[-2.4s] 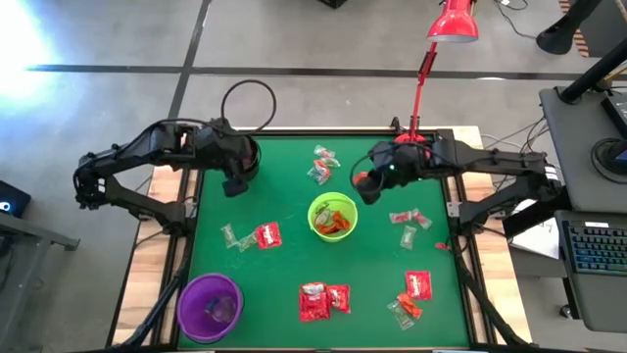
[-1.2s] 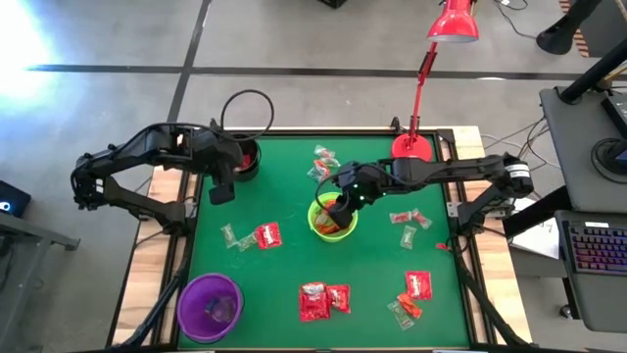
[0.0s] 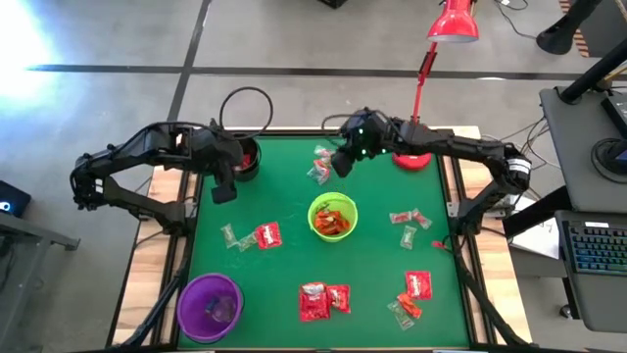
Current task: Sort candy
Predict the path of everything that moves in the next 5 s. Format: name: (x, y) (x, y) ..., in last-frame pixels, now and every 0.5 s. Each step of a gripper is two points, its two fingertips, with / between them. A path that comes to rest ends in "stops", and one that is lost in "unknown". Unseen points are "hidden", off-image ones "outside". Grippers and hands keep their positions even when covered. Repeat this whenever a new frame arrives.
robot's left gripper: (238, 166)/(239, 171) (251, 157)/(252, 162) (247, 145)/(249, 149) stops

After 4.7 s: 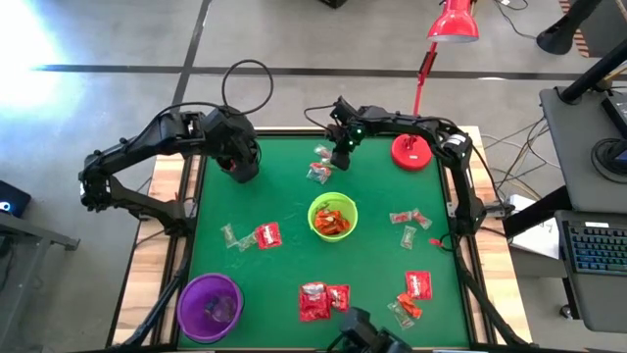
clear wrapped candy: (324, 151) (324, 151) (327, 153) (332, 154) (325, 145) (312, 152) (301, 176) (295, 183) (290, 191) stops
clear wrapped candy: (329, 162) (330, 162) (331, 161) (333, 161) hidden hidden hidden hidden (338, 144) stops
robot's left gripper: (252, 146)/(254, 150) (251, 146)/(253, 151) (250, 147)/(253, 151) (250, 147)/(253, 152) (250, 148)/(252, 152) (254, 147)/(257, 151) (278, 172)/(279, 177) (282, 188)/(281, 195) (284, 186)/(283, 198) (286, 189)/(285, 198) (287, 195)/(286, 195)
robot's right gripper: (331, 160)/(332, 154) (328, 163)/(329, 157) (332, 166)/(333, 161) (338, 165)/(338, 165) (327, 148)/(327, 148) (317, 158)/(317, 158) (307, 181)/(307, 181) (300, 195)/(300, 195) (295, 201)/(295, 201) stops

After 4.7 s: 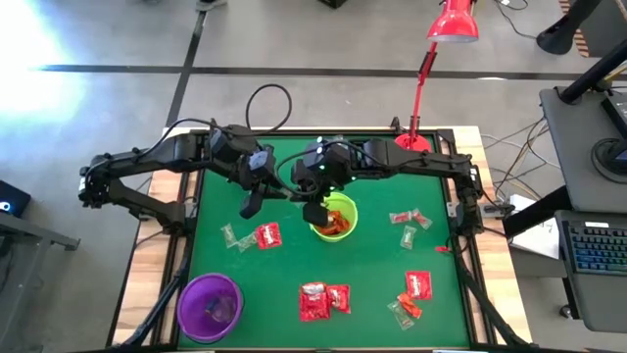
clear wrapped candy: (287, 193) (287, 193) (275, 216) (234, 264) (206, 295) (208, 295) (213, 298) (215, 301) (218, 303) stops
robot's left gripper: (287, 192)/(287, 196) (286, 195)/(286, 196) (269, 214)/(269, 214) (228, 266)/(228, 266) (201, 291)/(201, 291) (203, 292)/(203, 293) (208, 293)/(208, 295) (211, 289)/(208, 296) (226, 229)/(226, 238) (221, 200)/(222, 208) (221, 200)/(222, 208)
robot's right gripper: (291, 199)/(291, 198) (291, 199)/(291, 198) (293, 203)/(293, 193) (295, 203)/(295, 193) (295, 203)/(296, 193) (295, 203)/(296, 194) (302, 206)/(303, 196) (305, 207)/(306, 197) (342, 219)/(343, 209) (348, 242)/(349, 232) (344, 251)/(347, 243)

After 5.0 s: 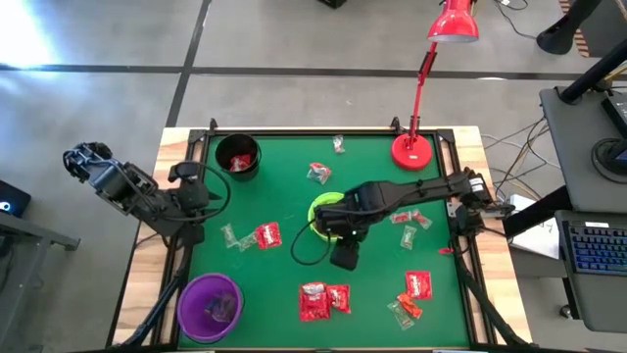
red candy packet: (338, 298) (338, 298) (338, 298) (338, 298) (338, 298) (337, 298) (336, 298) (334, 300) (332, 301) (322, 284) (306, 255)
robot's right gripper: (344, 251)/(347, 243) (348, 276)/(353, 264) (339, 289)/(347, 278) (341, 295)/(350, 287) (342, 301)/(351, 293) (341, 298)/(350, 291) (340, 301)/(349, 293) (340, 301)/(346, 296) (343, 298)/(343, 298) (338, 297)/(338, 297) (310, 258)/(310, 258)

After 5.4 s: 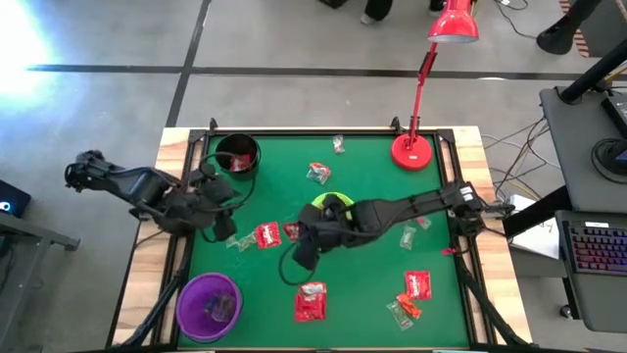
red candy packet: (294, 231) (292, 204) (290, 197) (290, 197) (289, 196) (287, 195) (270, 178) (252, 162) (238, 152) (236, 154) (241, 160)
robot's left gripper: (241, 195)/(244, 203) (264, 192)/(267, 201) (277, 190)/(278, 200) (286, 188)/(287, 197) (292, 191)/(293, 197) (292, 194)/(292, 195) (269, 178)/(270, 178) (245, 156)/(245, 156) (227, 144)/(227, 144) (219, 140)/(219, 140) (218, 140)/(222, 144)
robot's right gripper: (303, 229)/(303, 228) (302, 202)/(302, 202) (300, 194)/(300, 194) (300, 194)/(300, 194) (300, 194)/(300, 194) (300, 194)/(301, 191) (301, 187)/(306, 179) (311, 178)/(315, 170) (324, 152)/(327, 145) (342, 127)/(344, 120) (340, 122)/(343, 115)

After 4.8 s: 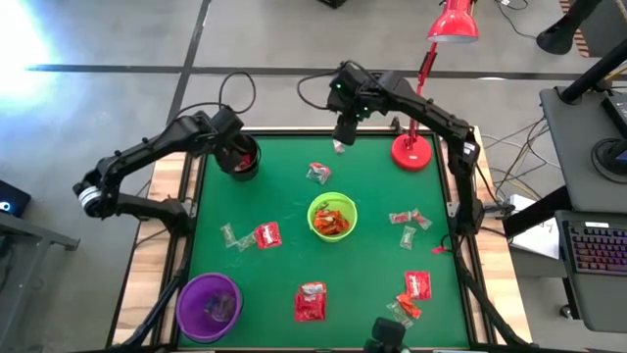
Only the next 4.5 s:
robot's left gripper: (219, 140)/(221, 143) (224, 145)/(229, 151) (219, 183)/(223, 189) (209, 203)/(216, 205) (211, 216)/(218, 218) (213, 222)/(221, 221) (228, 229)/(235, 228) (233, 234)/(241, 232) (241, 230)/(247, 235) (244, 232)/(248, 238)
robot's right gripper: (341, 122)/(343, 115) (340, 122)/(343, 115) (339, 122)/(343, 115) (337, 123)/(342, 117) (336, 124)/(341, 119) (336, 127)/(340, 121) (337, 128)/(340, 121) (342, 132)/(346, 125) stops

